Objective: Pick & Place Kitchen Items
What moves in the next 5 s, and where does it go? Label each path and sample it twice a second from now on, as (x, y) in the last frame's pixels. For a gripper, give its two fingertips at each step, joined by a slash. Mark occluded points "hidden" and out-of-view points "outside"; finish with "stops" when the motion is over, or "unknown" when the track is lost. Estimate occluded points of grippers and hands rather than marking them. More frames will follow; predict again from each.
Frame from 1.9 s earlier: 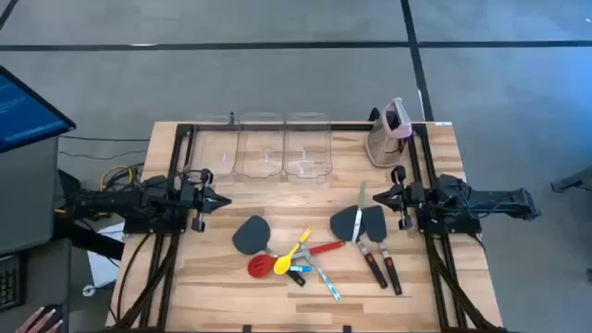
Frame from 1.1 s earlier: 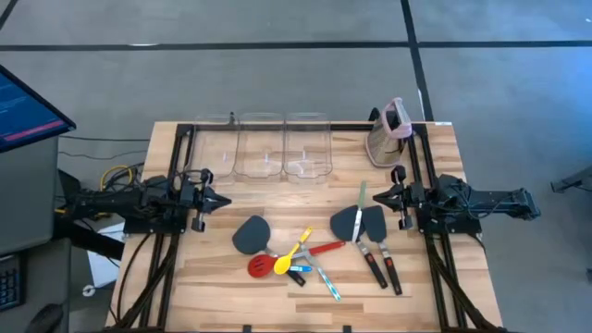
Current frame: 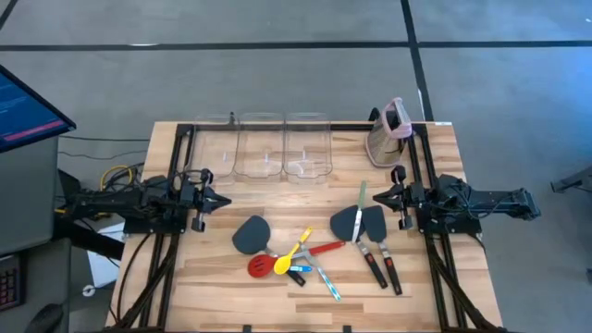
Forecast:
robot's left gripper: (231, 202)/(231, 202) (231, 202)/(231, 202) (231, 202)/(231, 202) (231, 202)/(231, 202) (231, 201)/(230, 201) (230, 200)/(229, 200) (224, 191)/(224, 191) (236, 185)/(236, 185) (249, 179)/(249, 179) stops
robot's right gripper: (373, 198)/(373, 197) (373, 198)/(373, 197) (373, 198)/(373, 197) (373, 198)/(373, 197) (373, 198)/(373, 197) (374, 197)/(374, 196) (376, 189)/(375, 189) (381, 178)/(381, 178) (370, 168)/(370, 168) (364, 165)/(364, 165) (362, 173)/(362, 173)

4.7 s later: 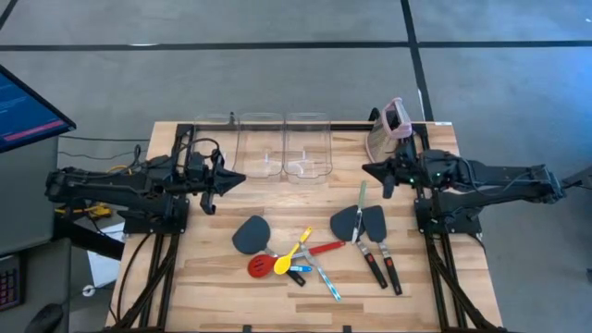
green-handled knife: (359, 212) (359, 212) (359, 212) (359, 212) (359, 212) (359, 212) (360, 211) (364, 207) (361, 191) (360, 172) (357, 161)
robot's right gripper: (362, 166)/(362, 166) (363, 178)/(363, 178) (369, 187)/(369, 187) (368, 194)/(368, 194) (363, 196)/(372, 195) (354, 194)/(367, 193) (355, 197)/(362, 196) (357, 194)/(358, 194) (350, 176)/(351, 176) (350, 154)/(351, 153) (352, 141)/(353, 140)

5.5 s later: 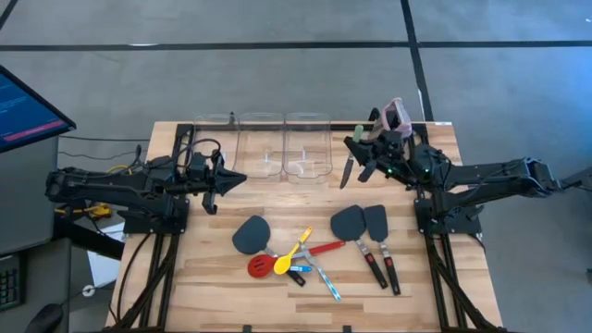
green-handled knife: (351, 156) (344, 156) (338, 156) (325, 160) (316, 163) (314, 163) (314, 163) (314, 165) stops
robot's left gripper: (247, 177)/(247, 177) (259, 179)/(259, 180) (280, 173)/(280, 173) (296, 175)/(296, 175) (296, 178)/(296, 184) (296, 169)/(296, 178) (305, 171)/(305, 179) (325, 175)/(324, 183) (324, 174)/(324, 179) stops
robot's right gripper: (344, 139)/(345, 138) (343, 137)/(344, 136) (335, 138)/(335, 137) (318, 143)/(318, 142) (306, 147)/(306, 146) stops

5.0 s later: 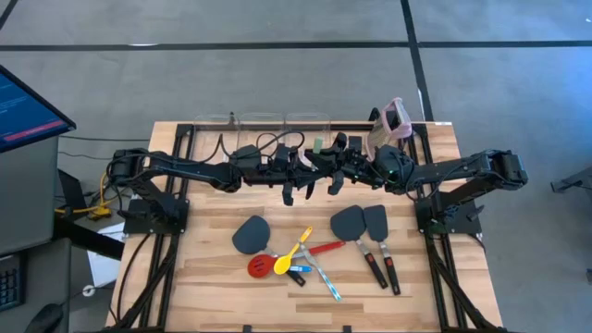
green-handled knife: (314, 168) (315, 169) (317, 170) (315, 172) (306, 166) (266, 134) (241, 124) (224, 125) (218, 140) (221, 147) (220, 150)
robot's left gripper: (324, 177)/(324, 177) (324, 179)/(324, 179) (324, 180)/(324, 180) (324, 181)/(323, 181) (317, 175)/(317, 175) (274, 137)/(274, 137) (239, 124)/(240, 124) (228, 126)/(228, 126) (221, 142)/(221, 142) (223, 150)/(223, 150) (218, 157)/(218, 157)
robot's right gripper: (305, 150)/(305, 149) (306, 150)/(307, 146) (319, 152)/(320, 148) (323, 155)/(327, 142) (352, 152)/(354, 137) (366, 152)/(369, 142) (363, 150)/(363, 149) (356, 153)/(356, 153) stops

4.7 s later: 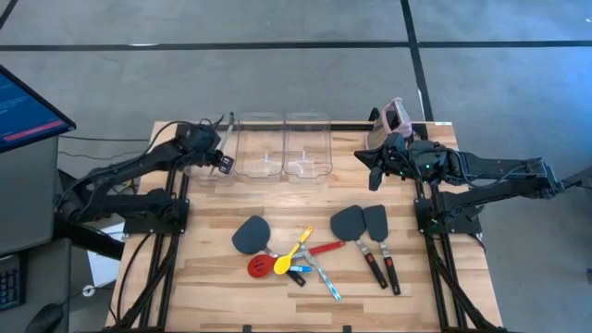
robot's left gripper: (222, 155)/(222, 155) (219, 156)/(219, 156) (217, 154)/(218, 155) (231, 138)/(231, 138) (234, 144)/(234, 144) (236, 158)/(236, 158) (237, 163)/(237, 163) (255, 172)/(255, 172) stops
robot's right gripper: (354, 153)/(354, 153) (354, 153)/(354, 153) (354, 153)/(354, 153) (353, 150)/(353, 150) (353, 146)/(353, 146) (353, 142)/(353, 142) (354, 139)/(354, 139) (354, 139)/(354, 139) (353, 145)/(353, 145) (347, 149)/(347, 149) (363, 142)/(363, 142)

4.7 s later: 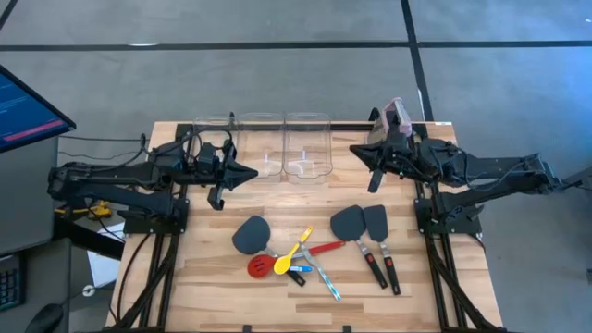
narrow black spatula: (383, 245) (383, 245) (383, 245) (383, 245) (383, 245) (383, 245) (383, 245) (383, 245) (382, 245) (383, 243) (377, 228)
robot's right gripper: (350, 146)/(350, 146) (367, 154)/(367, 154) (382, 192)/(382, 192) (394, 217)/(394, 217) (390, 238)/(390, 238) (388, 248)/(389, 248) (385, 250)/(395, 247) (380, 255)/(388, 253) (383, 255)/(386, 254) (383, 255)/(387, 254) (376, 240)/(379, 239)

